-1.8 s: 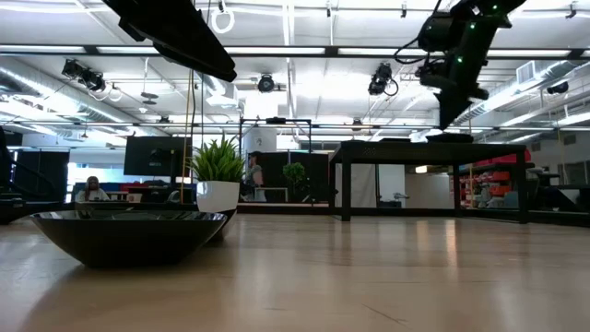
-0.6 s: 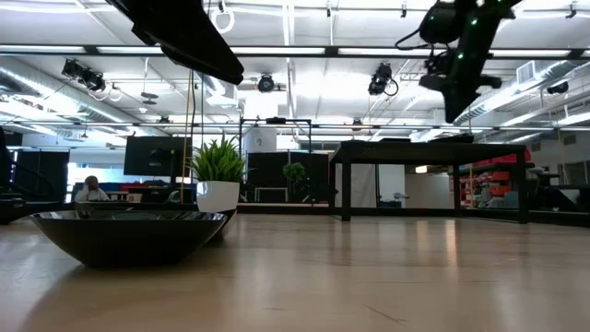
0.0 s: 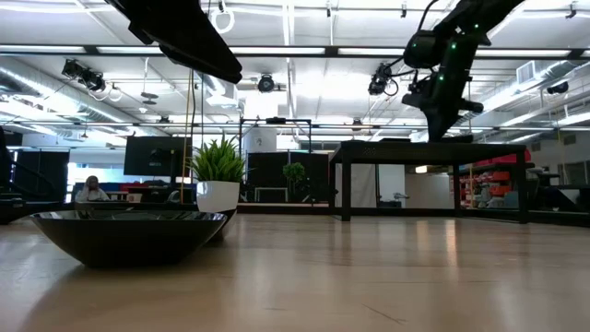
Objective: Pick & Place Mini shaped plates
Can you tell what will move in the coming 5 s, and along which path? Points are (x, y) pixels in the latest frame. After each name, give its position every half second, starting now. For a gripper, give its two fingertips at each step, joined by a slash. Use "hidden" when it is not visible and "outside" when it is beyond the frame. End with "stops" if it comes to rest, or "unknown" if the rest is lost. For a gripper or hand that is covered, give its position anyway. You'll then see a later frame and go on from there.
robot's left gripper: (240, 80)/(239, 73) (240, 80)/(239, 73) (242, 82)/(242, 76) (242, 82)/(242, 75) (242, 82)/(241, 76) (241, 83)/(239, 75) (176, 91)/(161, 79) outside (49, 112)/(53, 111) (114, 143)/(120, 152) (103, 189)/(109, 199)
robot's right gripper: (432, 143)/(432, 143) (435, 132)/(436, 132) (448, 140)/(449, 140) (419, 135)/(419, 134) (448, 141)/(448, 141) (422, 133)/(423, 133) (376, 72)/(376, 72) outside outside/(237, 26) outside/(240, 12) outside

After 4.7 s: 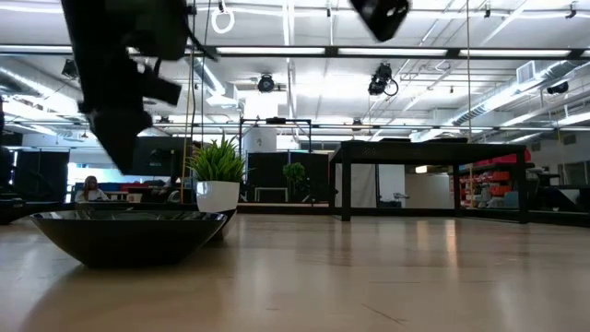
black square mini plate: (116, 213) (117, 213) (118, 212) (145, 185) (197, 64) (223, 9) (237, 12) (250, 10) (316, 40) (385, 71) (393, 90)
robot's left gripper: (120, 162)/(124, 171) (102, 196)/(105, 205) (102, 211)/(103, 214) (127, 195)/(127, 195) outside outside outside outside (258, 2)/outside (206, 113)/(200, 106) (215, 124)/(211, 117)
robot's right gripper: outside outside outside outside outside outside outside outside (294, 12)/(294, 13) (400, 35)/(400, 35) (403, 94)/(403, 94)

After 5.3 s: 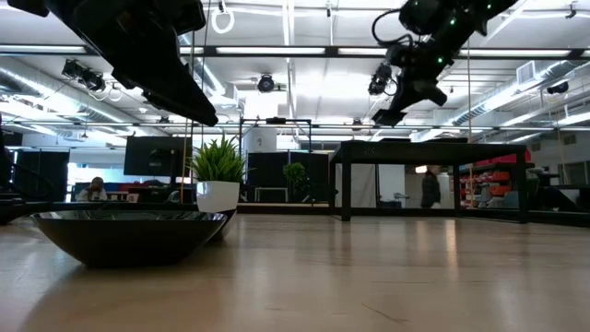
black square mini plate: (388, 117) (390, 123) (392, 129) (395, 135) (395, 136) stops
robot's left gripper: (216, 123)/(212, 115) (217, 122)/(214, 113) (218, 121)/(215, 112) (218, 120)/(216, 112) (218, 120)/(215, 112) (218, 120)/(215, 112) (218, 121)/(215, 112) (206, 125)/(201, 117) (70, 139)/(49, 135) (87, 173)/(71, 164) (109, 171)/(99, 166)
robot's right gripper: (390, 112)/(390, 112) (395, 133)/(395, 132) (395, 133)/(394, 130) (396, 129)/(395, 126) (395, 133)/(394, 130) (394, 133)/(392, 128) (388, 119)/(390, 118) (355, 64)/(355, 64) (352, 22)/(352, 23) (254, 69)/(258, 78) (189, 145)/(212, 157)

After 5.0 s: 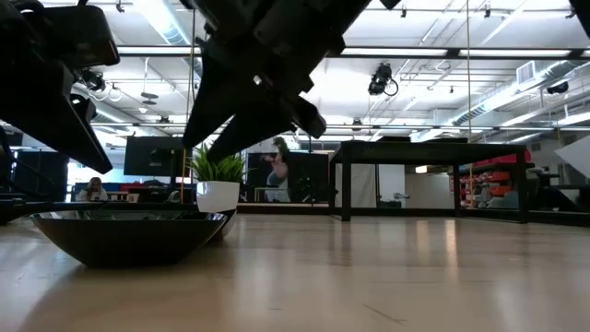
black teardrop mini plate: (200, 228) (200, 228) (206, 227) (234, 210) (262, 151) (321, 181) (380, 211) (415, 229) (413, 229) (421, 222) (426, 225)
robot's left gripper: (109, 171)/(99, 166) (112, 170)/(103, 165) (112, 170)/(103, 165) (118, 165)/(111, 159) (208, 101)/(205, 78) (223, 126)/(223, 106) (222, 126)/(222, 106) stops
robot's right gripper: (189, 145)/(212, 157) (218, 180)/(242, 191) (218, 222)/(242, 231) (249, 211)/(251, 211) (263, 139)/(263, 139) (274, 141)/(274, 141) (387, 218)/(385, 218) (395, 225)/(377, 221) (398, 154)/(406, 160) (427, 225)/(438, 228) (424, 226)/(429, 227)

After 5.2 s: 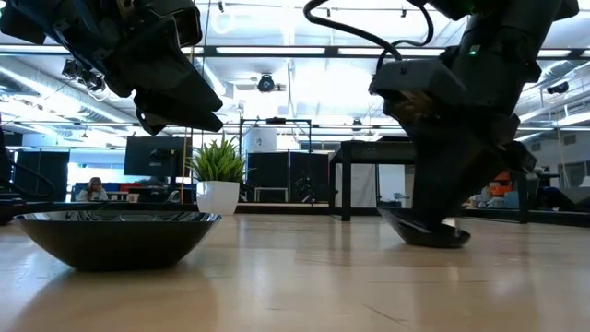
black teardrop mini plate: (426, 230) (427, 230) (427, 230) (423, 217) (413, 186) (363, 57) (353, 104) (355, 135) stops
robot's right gripper: (419, 220)/(430, 224) (419, 209)/(434, 216) (429, 213)/(441, 217) (427, 230)/(435, 232) (419, 192)/(420, 192) (370, 57)/(371, 57) (357, 109)/(357, 109) (362, 133)/(362, 133) (359, 134)/(360, 135) stops

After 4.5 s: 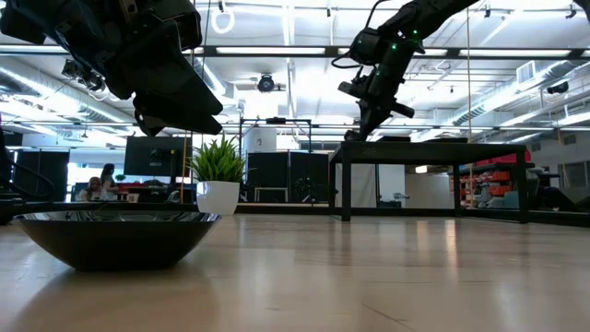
glossy black oval dish: (118, 240) (118, 240) (118, 240) (118, 240) (118, 240) (118, 240) (118, 240) (118, 240) (118, 240) (118, 240) (147, 232)
robot's left gripper: (220, 132)/(219, 113) (220, 132)/(219, 113) (220, 132)/(219, 113) (220, 132)/(219, 114) (220, 132)/(219, 114) (220, 132)/(219, 114) (220, 132)/(220, 114) (184, 118)/(176, 96) (121, 4)/outside outside (169, 6)/outside
robot's right gripper: (361, 135)/(362, 136) (356, 134)/(360, 136) (358, 131)/(363, 132) (362, 138)/(363, 138) (364, 133)/(364, 133) (365, 138)/(365, 139) (346, 126)/(346, 126) (289, 48)/(290, 48) outside outside/(225, 19) (225, 146)/(185, 117)

